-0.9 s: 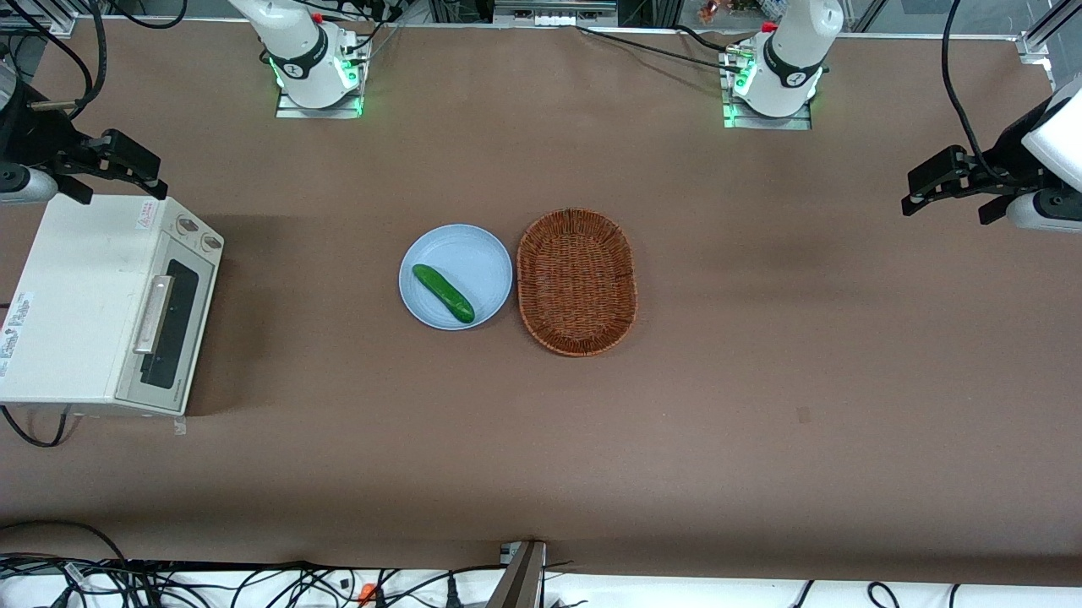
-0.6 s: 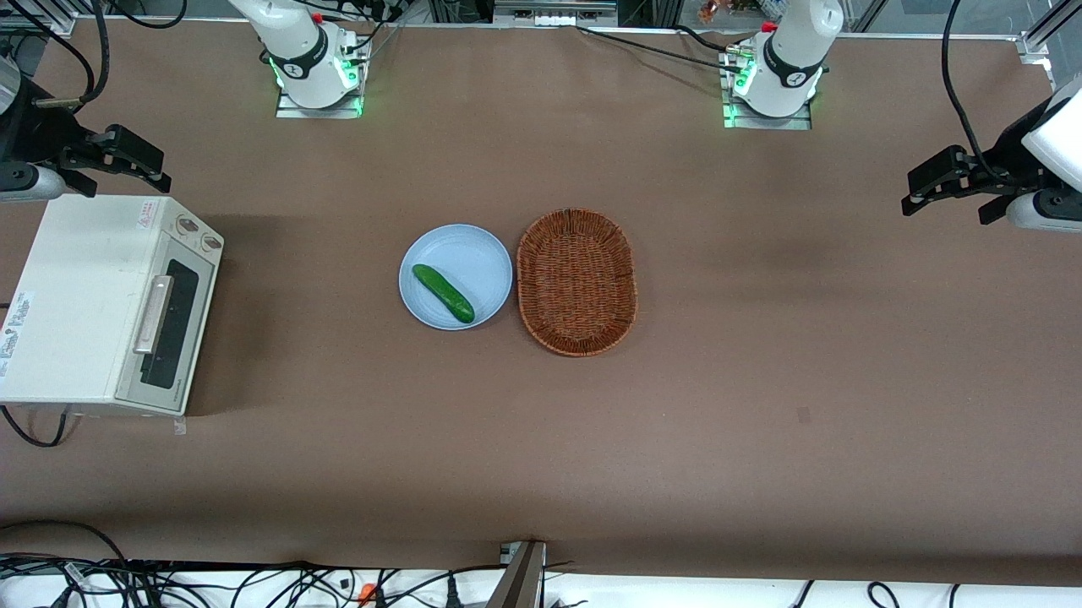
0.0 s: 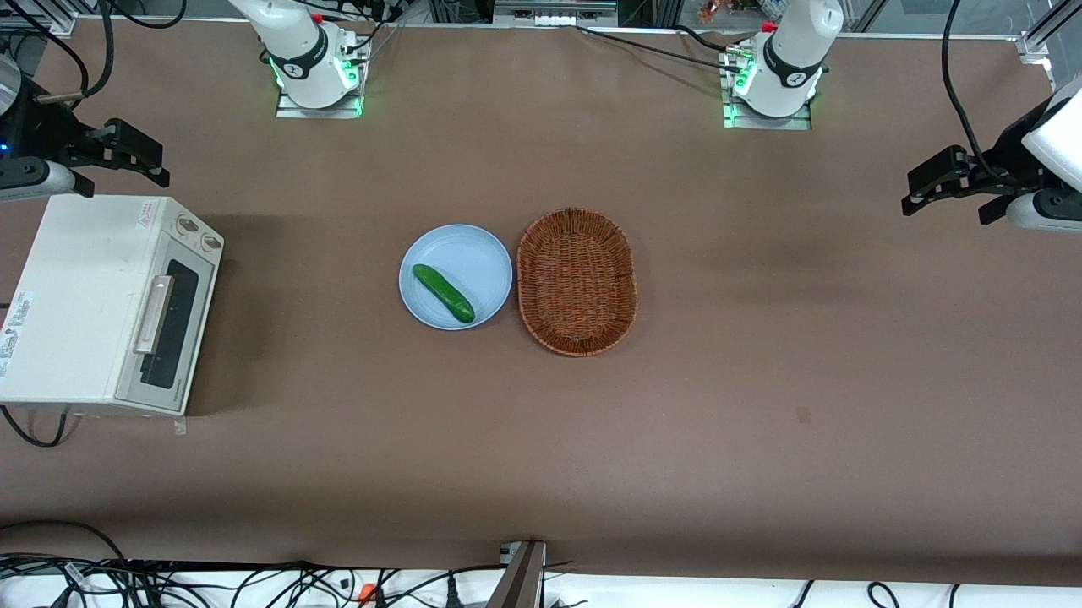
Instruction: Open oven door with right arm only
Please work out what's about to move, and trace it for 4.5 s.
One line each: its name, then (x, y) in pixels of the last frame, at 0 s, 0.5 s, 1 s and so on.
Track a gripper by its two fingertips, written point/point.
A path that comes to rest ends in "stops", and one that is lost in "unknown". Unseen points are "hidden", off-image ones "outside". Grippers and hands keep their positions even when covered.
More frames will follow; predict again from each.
oven door with window: (167, 326) (167, 326) (167, 326) (167, 326) (167, 326) (167, 326) (167, 326) (221, 337) (237, 339) (237, 339)
gripper: (95, 191)/(163, 182) (93, 192)/(161, 182) (90, 195)/(159, 187) (123, 265)/(176, 259) (151, 311)/(154, 310) (153, 316)/(154, 316) (160, 318)/(161, 318) (257, 345)/(257, 345) (277, 367)/(294, 371) (220, 317)/(272, 327)

